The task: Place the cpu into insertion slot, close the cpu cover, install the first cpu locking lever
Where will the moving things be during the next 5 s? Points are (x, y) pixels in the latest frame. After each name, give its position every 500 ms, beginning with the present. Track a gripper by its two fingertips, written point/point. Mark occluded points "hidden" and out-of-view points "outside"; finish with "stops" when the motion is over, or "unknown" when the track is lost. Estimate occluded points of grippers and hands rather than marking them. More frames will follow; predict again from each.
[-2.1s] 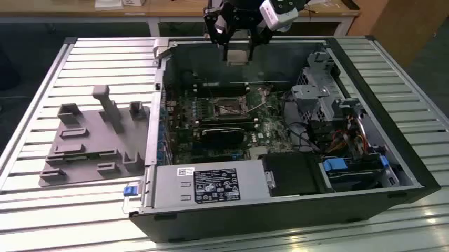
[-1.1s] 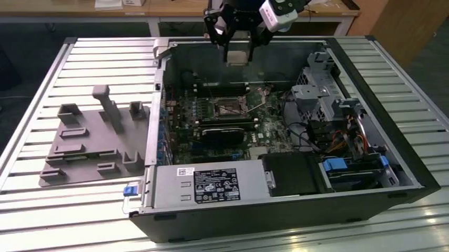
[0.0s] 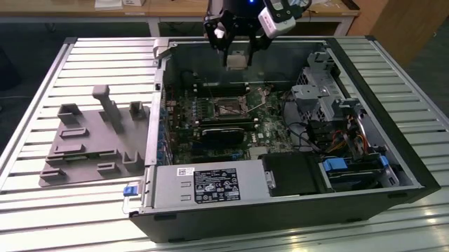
silver square CPU: (236, 62) (236, 64) (236, 65) (236, 67) (236, 69) (236, 70) (236, 72) (236, 74) (236, 76) stops
gripper: (246, 68)/(226, 68) (246, 70)/(226, 70) (245, 72)/(226, 72) (245, 73)/(226, 73) (246, 74)/(226, 73) (246, 76)/(227, 74) (247, 78)/(228, 75) (247, 81)/(229, 76) (247, 83)/(229, 77) (247, 85)/(230, 78) (247, 87)/(231, 79)

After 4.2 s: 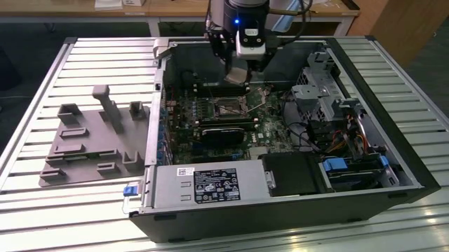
silver square CPU: (236, 76) (236, 78) (236, 80) (236, 81) (236, 83) (237, 84) (237, 86) (237, 87) (237, 88) stops
gripper: (247, 84)/(230, 77) (247, 86)/(231, 79) (247, 88)/(231, 80) (247, 90)/(232, 81) (247, 91)/(233, 81) (246, 93)/(234, 83) (246, 95)/(235, 84) (245, 97)/(236, 85) (245, 99)/(236, 87) (244, 101)/(237, 88) (243, 103)/(238, 90)

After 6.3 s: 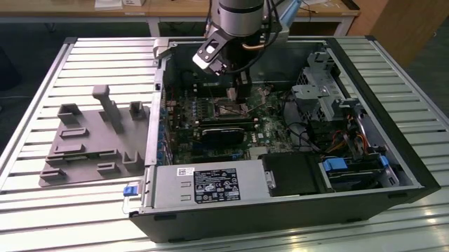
silver square CPU: (236, 94) (235, 94) (234, 95) (233, 96) (232, 97) (232, 98) (232, 99) (231, 101) stops
gripper: (240, 106)/(237, 93) (239, 106)/(236, 93) (237, 106)/(235, 93) (235, 107)/(234, 94) (234, 108)/(233, 95) (234, 109)/(232, 96) (234, 110)/(231, 97) (233, 111)/(230, 99) stops

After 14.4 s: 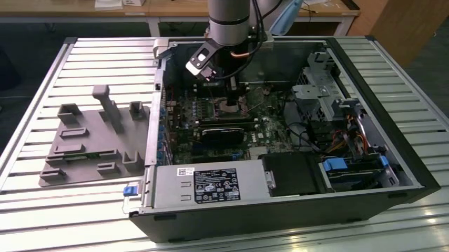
gripper: (232, 109)/(230, 98) (231, 106)/(230, 101) (231, 104)/(231, 103) (231, 104)/(231, 104) (231, 103)/(231, 103) (231, 101)/(231, 101) (231, 98)/(231, 98) (232, 96)/(232, 96) (232, 94)/(232, 94) (232, 92)/(232, 92) (233, 90)/(233, 90)

